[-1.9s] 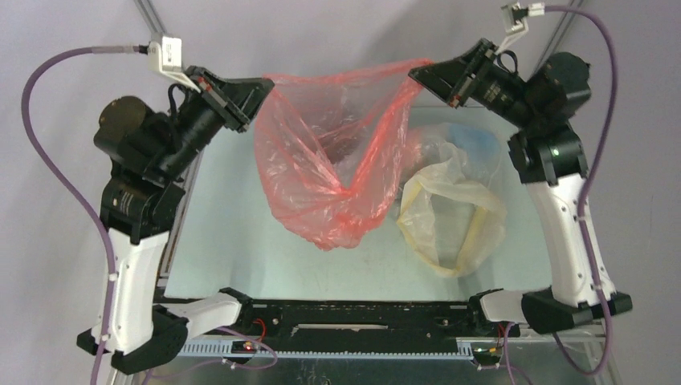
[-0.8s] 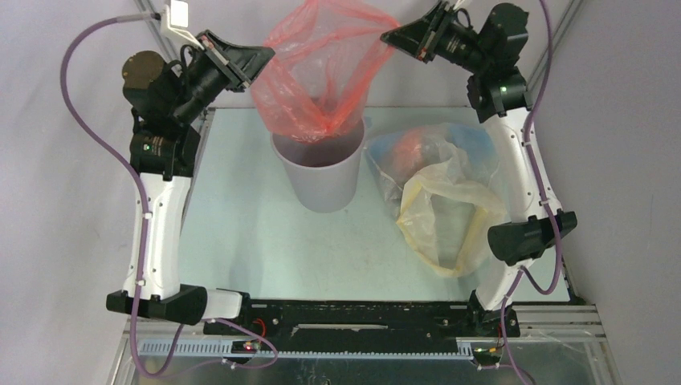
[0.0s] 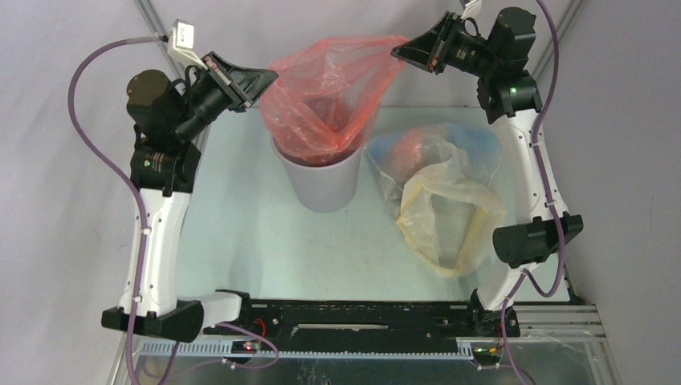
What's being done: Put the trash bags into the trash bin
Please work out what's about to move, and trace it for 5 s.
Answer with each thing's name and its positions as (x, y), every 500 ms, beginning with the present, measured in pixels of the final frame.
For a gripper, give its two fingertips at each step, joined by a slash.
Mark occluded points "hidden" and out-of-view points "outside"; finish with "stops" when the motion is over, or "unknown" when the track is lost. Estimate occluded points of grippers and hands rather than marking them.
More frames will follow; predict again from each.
red trash bag: (328, 96) (317, 117) (317, 130) (320, 136) (324, 125) (325, 119) (327, 118) (328, 131) (327, 137) (323, 138) (320, 138)
robot's left gripper: (275, 72)/(275, 72) (275, 93)/(275, 93) (289, 108)/(289, 108) (308, 118)/(308, 118) (305, 102)/(305, 102) (255, 92)/(255, 92) (246, 122)/(246, 122) (236, 133)/(236, 133) (237, 162)/(237, 162) (234, 167)/(234, 167) (232, 155)/(232, 155)
robot's right gripper: (392, 51)/(392, 51) (379, 72)/(379, 72) (346, 109)/(346, 109) (359, 108)/(359, 108) (376, 78)/(376, 78) (391, 80)/(391, 80) (403, 105)/(403, 105) (412, 117)/(421, 117) (397, 155)/(415, 155) (393, 145)/(417, 143) (377, 147)/(408, 139)

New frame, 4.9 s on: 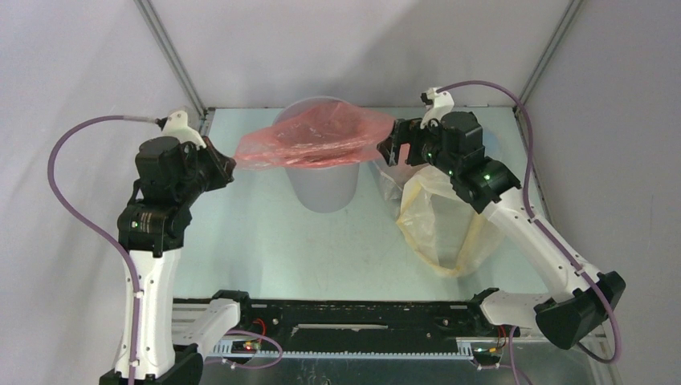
robot's left gripper: (233, 160)/(233, 160) (232, 154)/(232, 154) (227, 139)/(227, 139) (228, 139)/(228, 139) (227, 140)/(227, 140) (228, 141)/(228, 141) (229, 141)/(229, 141) (234, 146)/(234, 146) (250, 147)/(250, 147) (244, 148)/(244, 148) (253, 155)/(253, 155)
robot's right gripper: (379, 145)/(408, 139) (381, 148)/(412, 131) (350, 147)/(371, 118) (333, 176)/(340, 162) (322, 157)/(322, 157) (313, 130)/(327, 117) (300, 160)/(310, 143) (301, 188)/(308, 172) (317, 202)/(326, 188) (338, 185)/(354, 169) (365, 165)/(381, 158)

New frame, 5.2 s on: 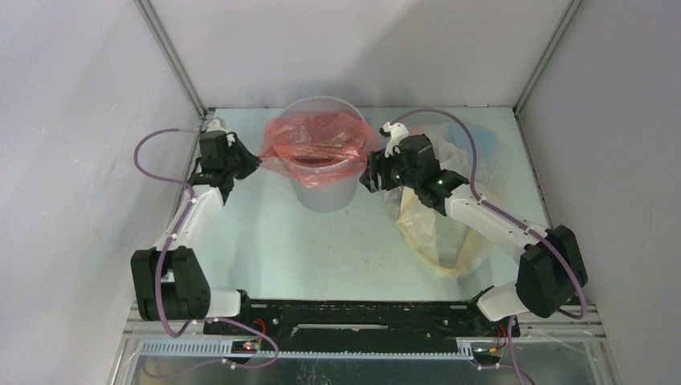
robot's left gripper: (259, 160)/(259, 160) (245, 164)/(254, 158) (249, 177)/(258, 161) (269, 176)/(270, 165) (273, 170)/(273, 167) (272, 172)/(272, 172) (265, 183)/(270, 176) (255, 167)/(273, 164) (249, 160)/(277, 163) (255, 154)/(275, 158) (262, 144)/(262, 144)
robot's right gripper: (361, 178)/(378, 172) (362, 180)/(386, 174) (367, 178)/(385, 192) (361, 168)/(371, 184) (365, 172)/(369, 180) (369, 178)/(369, 178) (381, 170)/(387, 174) (364, 155)/(380, 146) (326, 153)/(338, 132) (331, 153)/(334, 147) (336, 125)/(336, 125)

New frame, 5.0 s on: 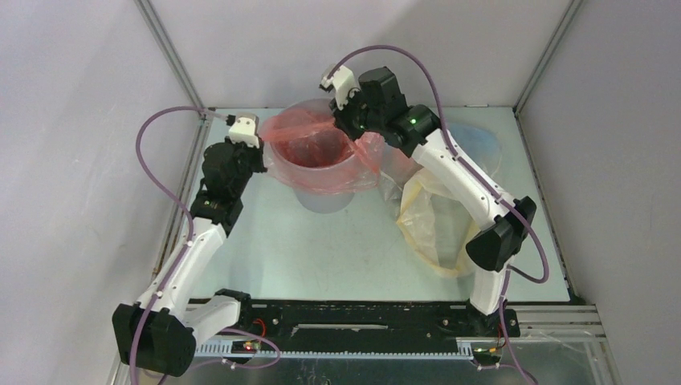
robot's left gripper: (262, 142)/(262, 142) (265, 125)/(265, 125) (274, 111)/(274, 111) (269, 109)/(269, 109) (274, 123)/(274, 123) (272, 138)/(272, 138) (266, 153)/(272, 150) (254, 151)/(257, 148) (253, 151)/(259, 144) (258, 153)/(263, 145) (262, 155)/(268, 147)
robot's right gripper: (337, 124)/(337, 124) (339, 103)/(339, 103) (345, 85)/(345, 85) (348, 84)/(348, 84) (352, 98)/(352, 98) (346, 122)/(346, 122) (349, 142)/(349, 142) (371, 119)/(385, 118) (368, 127)/(393, 135) (367, 134)/(384, 144) (363, 142)/(375, 149)

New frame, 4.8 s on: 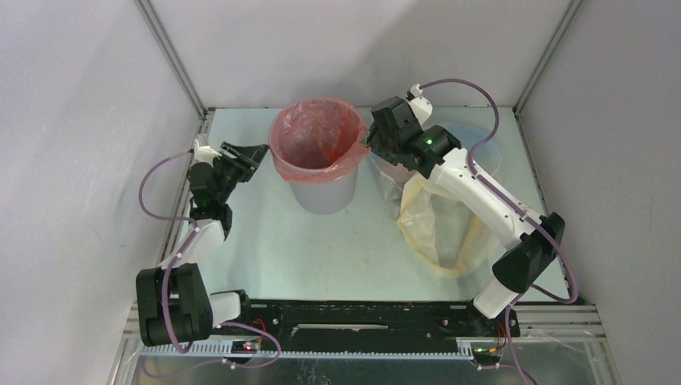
robot's left gripper: (261, 153)/(266, 146) (262, 155)/(268, 147) (264, 156)/(270, 149) (271, 161)/(276, 155) (275, 162)/(277, 158) (272, 170)/(275, 167) (263, 172)/(268, 166) (276, 173)/(279, 167) (276, 176)/(278, 172) (254, 169)/(260, 164) (252, 169)/(260, 161)
robot's right gripper: (366, 139)/(381, 149) (363, 143)/(369, 147) (371, 157)/(371, 157) (370, 167)/(370, 167) (360, 186)/(369, 188) (357, 180)/(372, 181) (347, 186)/(364, 186) (345, 190)/(360, 193) (344, 196)/(358, 203) (363, 175)/(378, 180) (368, 153)/(380, 157)

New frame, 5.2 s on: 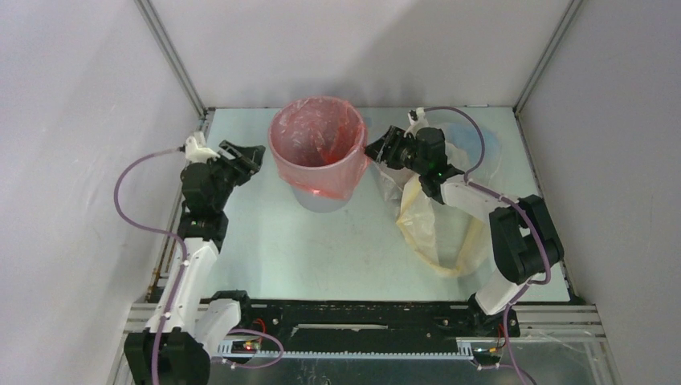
red trash bag: (318, 147) (319, 148) (311, 153) (310, 159) (316, 164) (324, 173) (332, 181) stops
grey trash bin: (318, 153) (318, 153) (312, 157) (310, 163) (316, 164) (324, 172) (332, 180) stops
robot's left gripper: (249, 157)/(262, 147) (263, 145)/(279, 137) (266, 143)/(266, 143) (267, 138)/(267, 138) (276, 139)/(276, 139) (293, 147)/(294, 147) (268, 147)/(293, 146) (258, 201)/(273, 195) (282, 212)/(295, 203) (283, 220)/(294, 211) (281, 227)/(292, 218)
robot's right gripper: (364, 149)/(375, 153) (360, 155)/(372, 159) (352, 166)/(365, 169) (341, 195)/(353, 199) (357, 177)/(373, 180) (381, 154)/(397, 151) (340, 163)/(351, 155) (333, 179)/(333, 179) (332, 189)/(332, 189) (335, 201)/(335, 201) (342, 212)/(342, 212)

